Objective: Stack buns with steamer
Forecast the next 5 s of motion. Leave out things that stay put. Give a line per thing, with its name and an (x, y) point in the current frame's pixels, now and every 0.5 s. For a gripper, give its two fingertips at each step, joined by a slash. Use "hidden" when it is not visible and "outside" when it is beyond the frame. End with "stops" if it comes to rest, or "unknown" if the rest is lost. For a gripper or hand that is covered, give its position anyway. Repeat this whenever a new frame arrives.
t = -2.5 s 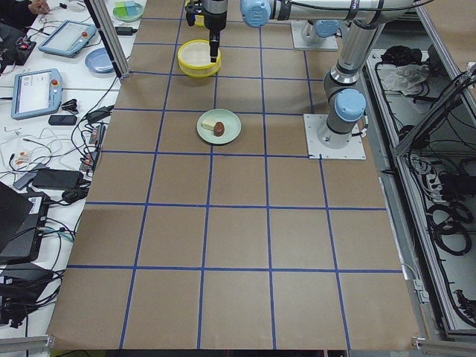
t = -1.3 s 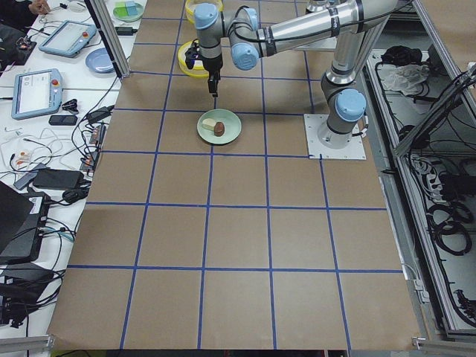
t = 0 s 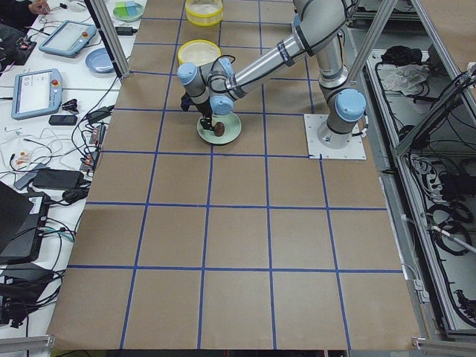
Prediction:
pale yellow bun: (208, 124) (202, 119) (196, 110) (193, 91) (198, 68) hidden hidden hidden hidden hidden hidden
yellow steamer basket: (204, 10) (207, 9) (208, 8) (206, 7) (202, 4) (198, 3) (194, 4) (191, 8) (189, 15) (194, 30) (198, 42)
robot's left gripper: (213, 130)/(217, 116) (209, 130)/(213, 122) (199, 116)/(199, 113) (195, 83)/(196, 80) (199, 60)/(199, 57) (203, 59)/(203, 56) (201, 61)/(202, 47) (199, 58)/(200, 42) (193, 75)/(197, 61) (196, 105)/(203, 90) (207, 131)/(215, 117)
robot's right gripper: outside (209, 2)/outside outside outside outside outside outside outside (197, 6)/(198, 5) (205, 24)/(205, 23) (205, 31)/(206, 30)

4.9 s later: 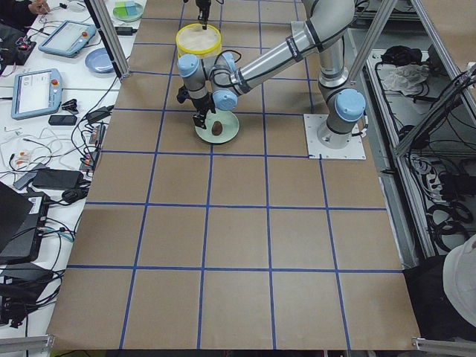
brown bun: (217, 128) (217, 128) (217, 128) (217, 128) (211, 121) (204, 114) (198, 103) (194, 70) (195, 49) (202, 44) hidden
robot's left gripper: (205, 128)/(214, 113) (210, 136)/(218, 121) (214, 136)/(219, 121) (215, 135)/(219, 119) (215, 135)/(217, 124) (211, 131)/(212, 126) (196, 110)/(196, 105) (187, 66)/(187, 63) (192, 43)/(191, 39) (196, 42)/(195, 38) (197, 45)/(192, 27)
robot's right gripper: (206, 30)/(206, 29) (204, 33)/(204, 32) (204, 34)/(205, 33) (205, 34)/(205, 33) (205, 35)/(206, 33) (202, 32)/(206, 25) (208, 10)/outside outside outside stops

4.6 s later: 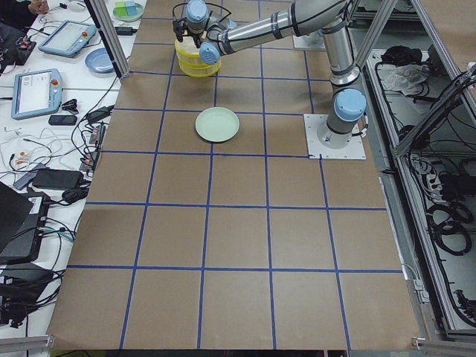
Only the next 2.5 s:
robot's left gripper: (197, 45)/(194, 36) (196, 45)/(192, 26) (191, 54)/(192, 37) (194, 72)/(200, 59) (209, 74)/(212, 58) (214, 71)/(217, 55)

